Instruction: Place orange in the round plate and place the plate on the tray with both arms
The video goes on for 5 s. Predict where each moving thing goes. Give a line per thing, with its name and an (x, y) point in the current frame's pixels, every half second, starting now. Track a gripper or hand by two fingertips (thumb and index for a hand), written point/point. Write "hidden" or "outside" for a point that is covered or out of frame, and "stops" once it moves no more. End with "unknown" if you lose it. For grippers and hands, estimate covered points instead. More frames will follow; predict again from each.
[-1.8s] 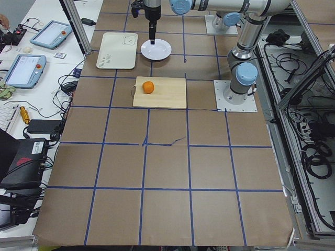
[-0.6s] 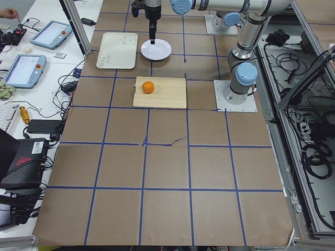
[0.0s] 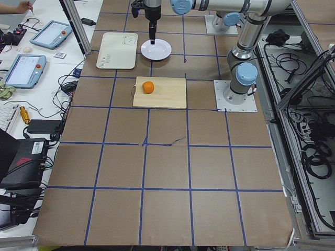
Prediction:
orange: (148, 87) (148, 87) (148, 87) (148, 87) (148, 87) (148, 87) (148, 87) (146, 81) (143, 73) (147, 56) (151, 48)
human hand: (30, 8)/(32, 9) (33, 13)/(35, 14) (33, 13)/(36, 15) (32, 13)/(36, 15) (32, 13)/(35, 15) (33, 13)/(35, 15) (33, 14)/(36, 15) (34, 15)/(37, 16) stops
robot's left gripper: (153, 45)/(154, 34) (153, 45)/(154, 34) (148, 49)/(149, 38) (149, 69)/(148, 58) (147, 81)/(144, 70) (149, 89)/(146, 79) (150, 91)/(146, 81) (150, 92)/(147, 84) (145, 83)/(142, 76) (148, 59)/(144, 52) (158, 50)/(154, 43)

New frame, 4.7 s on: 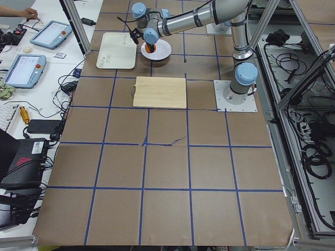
robot's left gripper: (153, 52)/(149, 45) (160, 49)/(156, 42) (158, 47)/(154, 38) (145, 48)/(142, 39) (134, 46)/(131, 35) (139, 52)/(136, 41) (152, 52)/(151, 42) (154, 52)/(153, 42) stops
robot's right gripper: outside outside outside outside (149, 5)/outside (146, 30)/(148, 26) (152, 41)/(153, 38) (156, 45)/(157, 42) (158, 47)/(158, 45) stops

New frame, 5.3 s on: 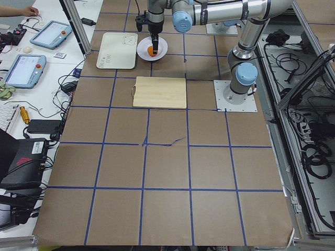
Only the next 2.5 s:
orange: (152, 51) (135, 47) (123, 46) (119, 50) stops
round white plate: (152, 49) (136, 45) (123, 43) (119, 47) stops
robot's right gripper: (155, 45)/(155, 45) (145, 40)/(145, 40) (125, 39)/(126, 39) (124, 43)/(125, 42) (121, 33)/(125, 31) (134, 11)/(137, 5)

